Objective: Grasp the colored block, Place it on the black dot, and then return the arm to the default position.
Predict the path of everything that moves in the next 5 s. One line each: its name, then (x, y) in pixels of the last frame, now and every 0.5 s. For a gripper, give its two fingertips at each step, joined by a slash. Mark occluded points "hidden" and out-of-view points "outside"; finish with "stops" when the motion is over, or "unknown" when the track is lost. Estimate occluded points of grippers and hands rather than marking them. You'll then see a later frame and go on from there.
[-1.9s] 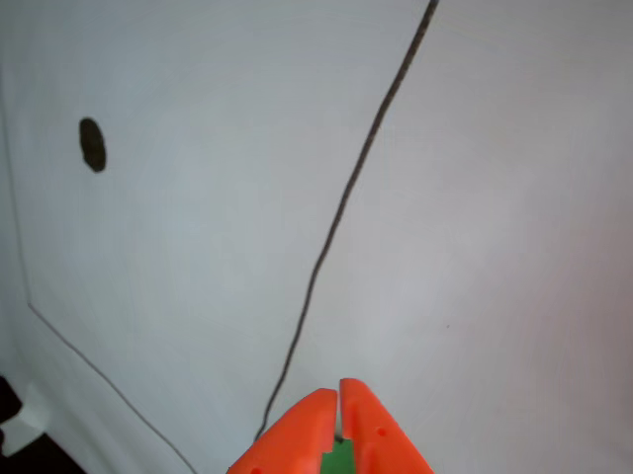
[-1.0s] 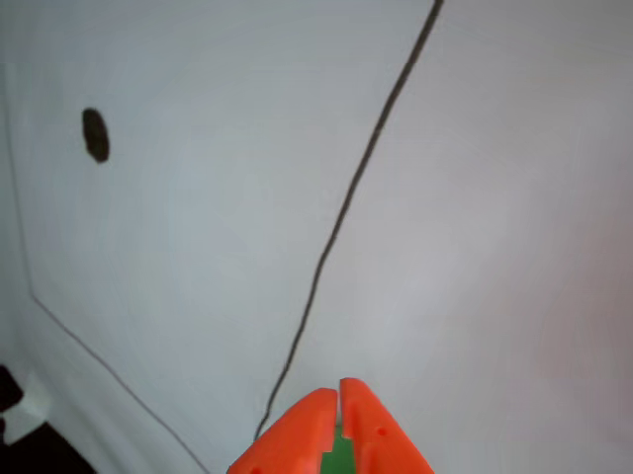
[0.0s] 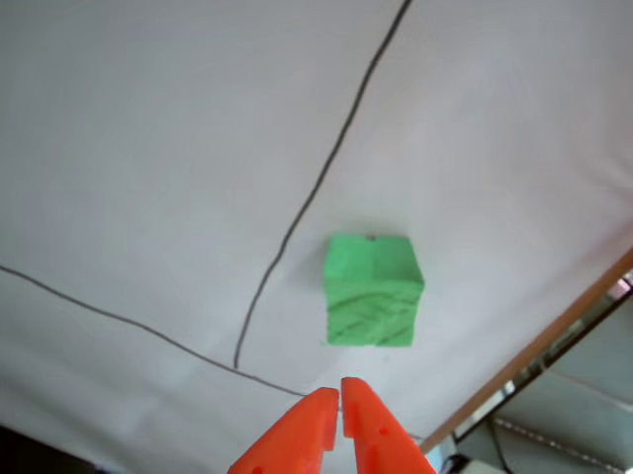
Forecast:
green block: (373, 290) (357, 261) (338, 274) (337, 310) (321, 309) (292, 316) (240, 357) (247, 380) (254, 402) (289, 407) (289, 407)
orange gripper: (332, 389)/(348, 379) (332, 389)/(348, 379) (332, 390)/(348, 380) (332, 389)/(348, 379) (18, 413)/(348, 380) (0, 432)/(348, 379) (0, 439)/(348, 379) (74, 413)/(348, 380) (147, 386)/(348, 380) (224, 382)/(349, 380) (224, 382)/(349, 380)

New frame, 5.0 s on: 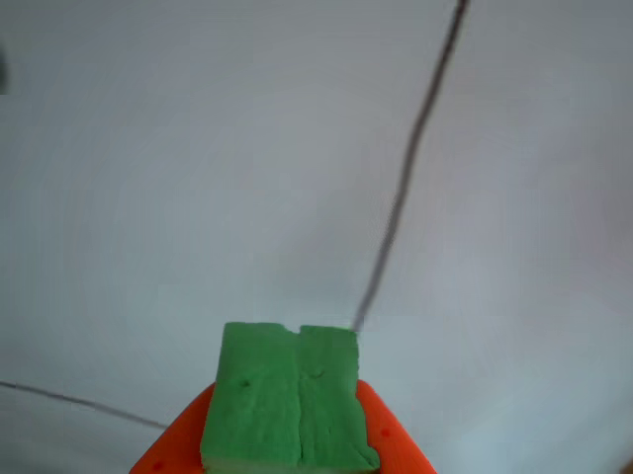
green block: (289, 407) (289, 407) (289, 407) (289, 407) (289, 407) (284, 407) (258, 407) (237, 367) (222, 269) (207, 170) (14, 125)
orange gripper: (224, 382)/(349, 380) (224, 382)/(349, 380) (224, 382)/(349, 380) (224, 382)/(349, 380) (224, 382)/(349, 380) (214, 382)/(349, 380) (165, 383)/(347, 380) (128, 386)/(346, 380) (110, 389)/(347, 380) (92, 393)/(347, 380) (282, 379)/(348, 378)

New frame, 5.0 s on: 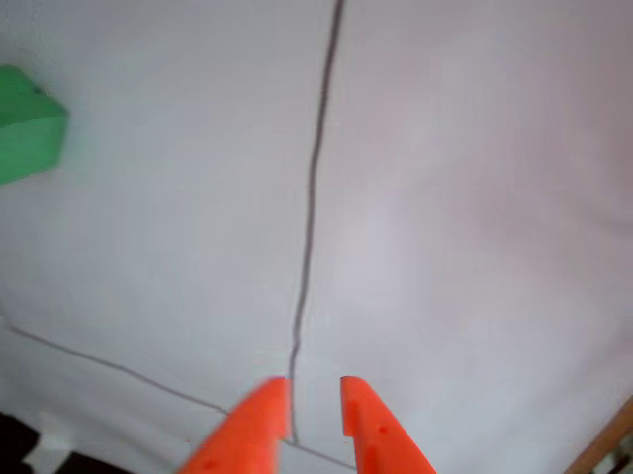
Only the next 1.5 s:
green block: (14, 125) (74, 175) (92, 199) (82, 206)
orange gripper: (282, 379)/(348, 378) (314, 386)/(348, 379) (327, 389)/(348, 379) (327, 389)/(348, 379)

